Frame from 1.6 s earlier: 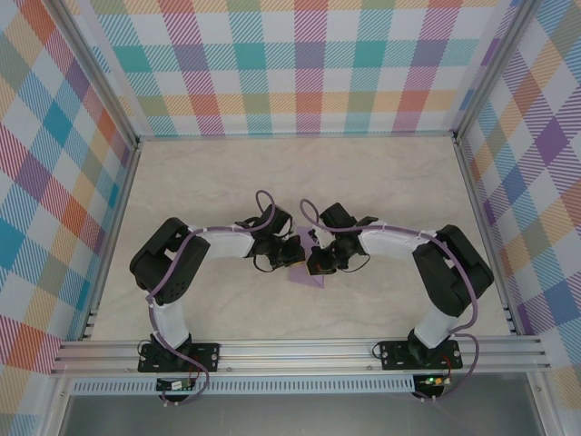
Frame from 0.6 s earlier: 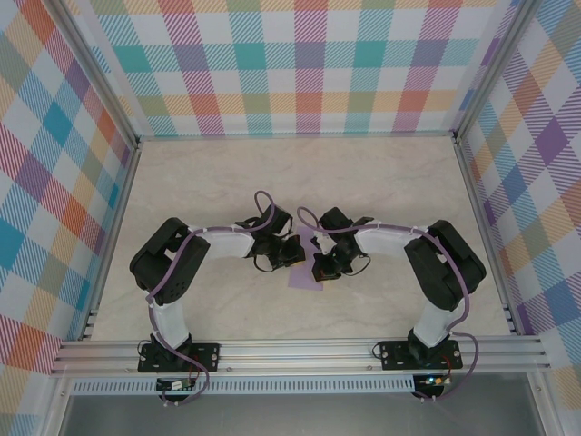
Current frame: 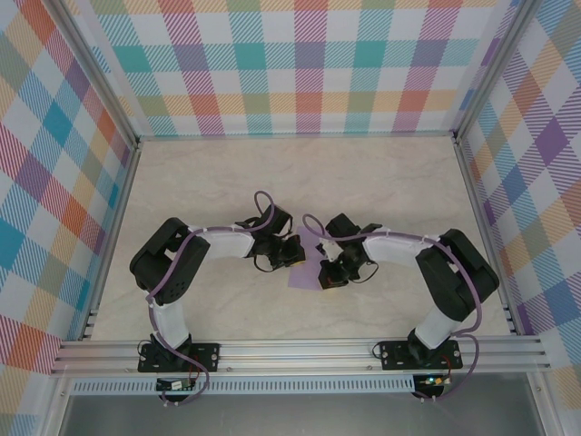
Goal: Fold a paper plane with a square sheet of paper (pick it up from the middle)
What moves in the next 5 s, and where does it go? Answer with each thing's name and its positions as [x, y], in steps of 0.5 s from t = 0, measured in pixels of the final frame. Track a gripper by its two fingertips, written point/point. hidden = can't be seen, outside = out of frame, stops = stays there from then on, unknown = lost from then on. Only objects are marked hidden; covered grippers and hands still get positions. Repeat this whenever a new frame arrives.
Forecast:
purple paper sheet: [310, 258] [310, 258] [310, 258] [310, 258] [309, 258] [308, 258] [308, 258] [305, 254] [298, 250] stops
robot's left gripper: [303, 261]/[303, 261] [303, 261]/[303, 261] [303, 261]/[303, 261] [303, 261]/[303, 261] [304, 261]/[304, 261] [310, 260]/[312, 260] [311, 270]/[312, 270] [302, 261]/[303, 261] [279, 245]/[285, 243] [253, 253]/[277, 241] [263, 255]/[286, 241]
robot's right gripper: [322, 287]/[322, 287] [305, 270]/[305, 270] [310, 276]/[310, 276] [324, 292]/[324, 292] [316, 279]/[317, 279] [318, 282]/[318, 282] [318, 282]/[318, 282] [318, 278]/[318, 278] [316, 277]/[317, 277] [305, 242]/[318, 244] [302, 247]/[306, 248]

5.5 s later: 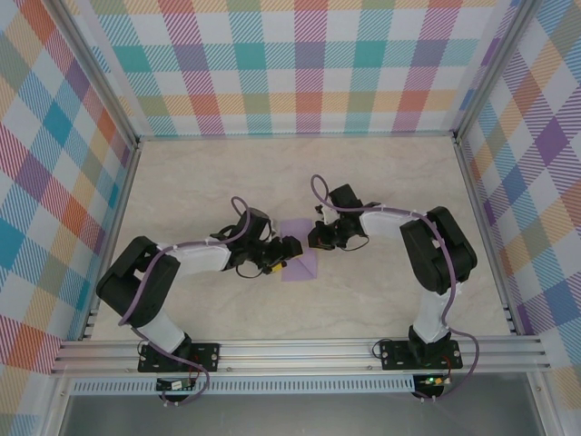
purple paper sheet: [299, 250] [299, 250] [299, 248] [276, 237] [227, 227] [249, 229] [260, 236] [271, 243] [285, 247] [290, 249] [291, 250]
robot's left gripper: [286, 264]/[302, 254] [297, 256]/[305, 250] [301, 254]/[303, 253] [278, 233]/[279, 233] [231, 217]/[232, 217] [262, 239]/[264, 240] [280, 250]/[284, 251] [289, 257]/[303, 260] [297, 261]/[312, 261] [301, 262]/[306, 262] [293, 253]/[306, 251]
robot's right gripper: [308, 245]/[309, 246] [310, 245]/[311, 245] [310, 234]/[323, 237] [327, 216]/[350, 221] [336, 219]/[363, 225] [341, 220]/[369, 228] [346, 220]/[374, 229] [355, 221]/[382, 232] [349, 225]/[367, 233] [317, 245]/[318, 245] [316, 251]/[316, 252]

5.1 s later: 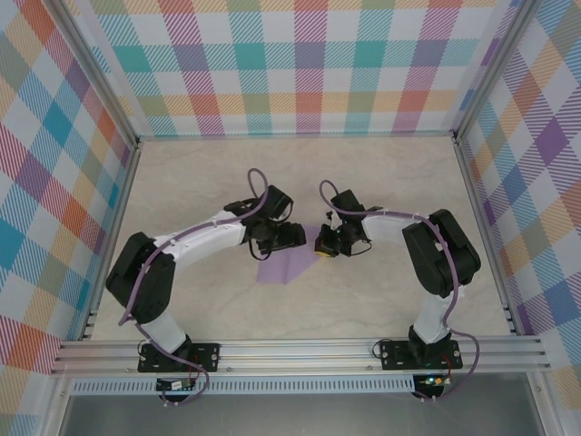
purple paper sheet: [291, 250] [291, 250] [296, 248] [302, 248] [304, 251] [305, 253] [306, 256] [302, 254] stops
robot's left gripper: [279, 247]/[300, 242] [256, 266]/[284, 254] [272, 263]/[295, 255] [295, 253]/[309, 247] [304, 249]/[315, 243] [300, 241]/[309, 236] [253, 249]/[272, 239] [236, 256]/[264, 241] [250, 251]/[276, 238] [289, 248]/[299, 243] [291, 253]/[298, 250]
robot's right gripper: [316, 251]/[316, 251] [316, 251]/[317, 251] [316, 251]/[317, 251] [316, 251]/[317, 251] [323, 240]/[325, 241] [327, 234]/[333, 237] [292, 241]/[301, 243] [286, 246]/[296, 247] [292, 240]/[310, 241] [310, 258]/[332, 266] [311, 259]/[328, 268]

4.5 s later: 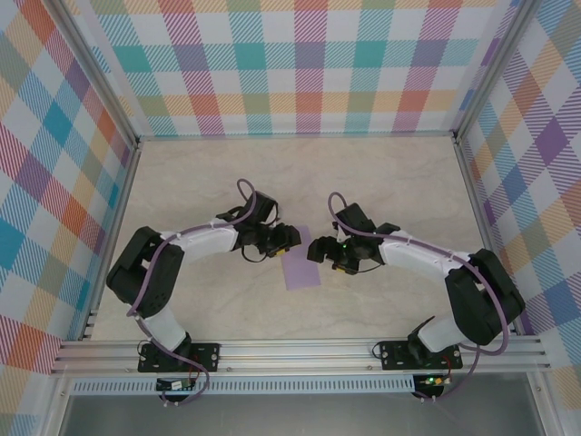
robot's left gripper: [289, 249]/[299, 244] [291, 253]/[298, 250] [287, 256]/[293, 254] [286, 257]/[292, 255] [286, 257]/[292, 255] [286, 257]/[292, 255] [287, 256]/[292, 254] [287, 256]/[293, 254] [287, 256]/[293, 254] [292, 244]/[298, 242] [290, 245]/[293, 244]
robot's right gripper: [310, 258]/[332, 266] [311, 259]/[328, 268] [313, 264]/[325, 270] [314, 268]/[323, 273] [314, 274]/[323, 278] [311, 277]/[319, 280] [311, 269]/[317, 273] [309, 269]/[314, 272] [312, 273]/[316, 276] [316, 277]/[316, 278] [317, 278]/[317, 278]

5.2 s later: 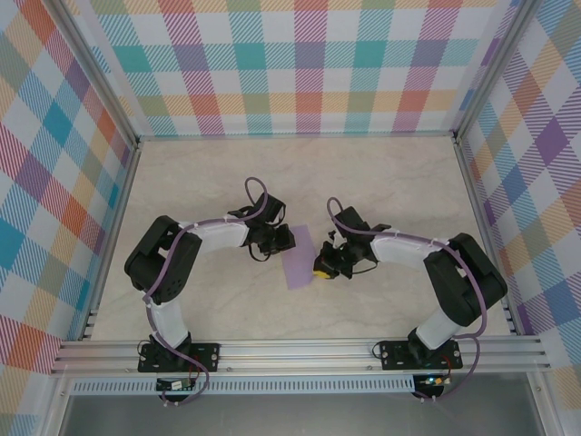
robot's left gripper: [288, 246]/[292, 245] [287, 249]/[290, 247] [285, 242]/[289, 240] [283, 245]/[286, 244] [283, 246]/[286, 245] [283, 246]/[286, 245] [283, 246]/[286, 245] [281, 246]/[286, 245] [260, 234]/[266, 231] [274, 249]/[275, 249] [285, 262]/[285, 262]
robot's right gripper: [314, 273]/[314, 273] [304, 266]/[304, 266] [292, 263]/[293, 263] [293, 261]/[293, 261] [293, 264]/[293, 264] [292, 263]/[292, 263] [291, 263]/[291, 263] [289, 262]/[292, 263] [285, 259]/[293, 263] [292, 263]/[293, 263] [292, 263]/[293, 263]

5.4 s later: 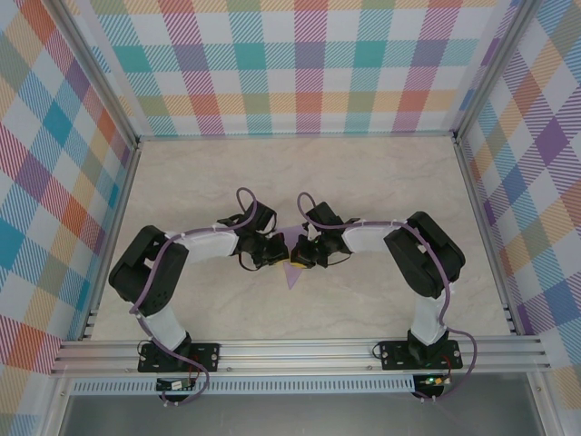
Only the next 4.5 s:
robot's right gripper: [293, 263]/[293, 263] [292, 263]/[293, 263] [292, 260]/[293, 260] [298, 263]/[298, 263] [311, 254]/[311, 254] [301, 254]/[301, 254] [309, 251]/[309, 251] [304, 256]/[304, 256] [291, 274]/[291, 274] [292, 282]/[292, 282]

